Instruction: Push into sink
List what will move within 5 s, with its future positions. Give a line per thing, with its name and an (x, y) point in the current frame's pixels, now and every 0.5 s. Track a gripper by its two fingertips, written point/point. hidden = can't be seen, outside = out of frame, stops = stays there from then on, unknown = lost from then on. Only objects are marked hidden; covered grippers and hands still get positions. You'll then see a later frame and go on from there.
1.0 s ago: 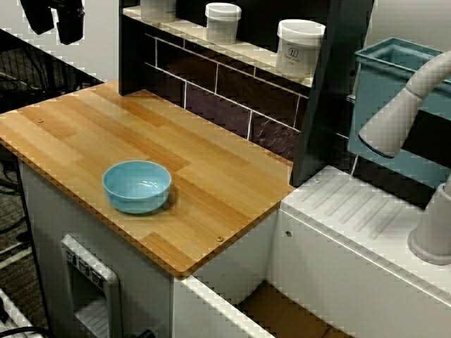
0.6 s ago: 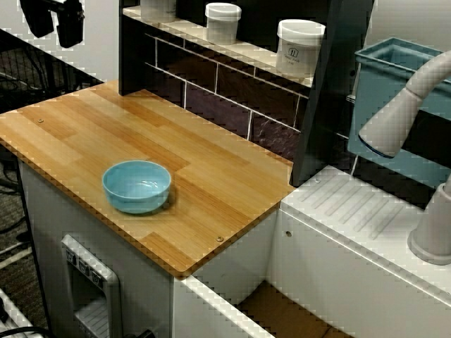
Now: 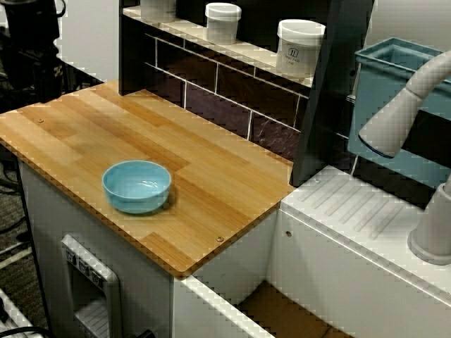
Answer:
light blue bowl: (137, 187) (137, 187) (137, 187) (146, 189) (162, 194) (168, 197) (174, 200) (182, 204) (214, 223) (299, 312) (319, 319)
black robot gripper: (20, 87)/(46, 100) (22, 116)/(53, 131) (47, 141)/(78, 159) (74, 152)/(105, 171) (104, 156)/(135, 175) (94, 156)/(126, 176) (85, 157)/(116, 176) (98, 169)/(128, 190) (147, 187)/(179, 209) (192, 203)/(225, 224) (190, 206)/(223, 228)

